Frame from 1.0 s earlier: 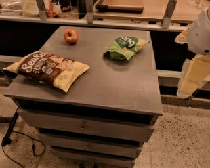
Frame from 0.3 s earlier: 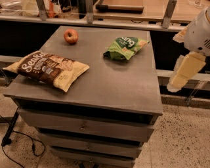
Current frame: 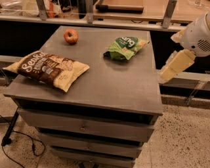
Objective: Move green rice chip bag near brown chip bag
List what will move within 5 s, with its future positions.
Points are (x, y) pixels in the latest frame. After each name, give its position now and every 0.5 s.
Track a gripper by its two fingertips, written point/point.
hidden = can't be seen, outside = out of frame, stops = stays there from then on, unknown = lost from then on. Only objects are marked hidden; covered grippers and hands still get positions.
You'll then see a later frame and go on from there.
robot gripper: (160, 81)/(172, 38) (145, 65)/(167, 32) (137, 57)/(164, 29) (130, 55)/(159, 28) (122, 58)/(150, 27) (119, 60)/(143, 30) (115, 62)/(138, 32) (114, 61)/(131, 35) (114, 56)/(122, 41) (117, 54)/(123, 44) (120, 52)/(123, 47)

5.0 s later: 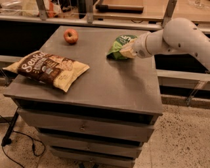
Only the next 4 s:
green rice chip bag: (124, 47) (114, 49) (103, 52) (93, 56) (85, 61) (86, 62) (87, 64) (88, 68) (90, 71)
robot gripper: (120, 52)/(123, 47) (111, 50)/(113, 45) (101, 47)/(103, 44) (91, 51)/(93, 47) (81, 56)/(83, 52) (82, 57)/(83, 53) (84, 60)/(90, 47) (88, 64)/(99, 39) (91, 68)/(109, 30)

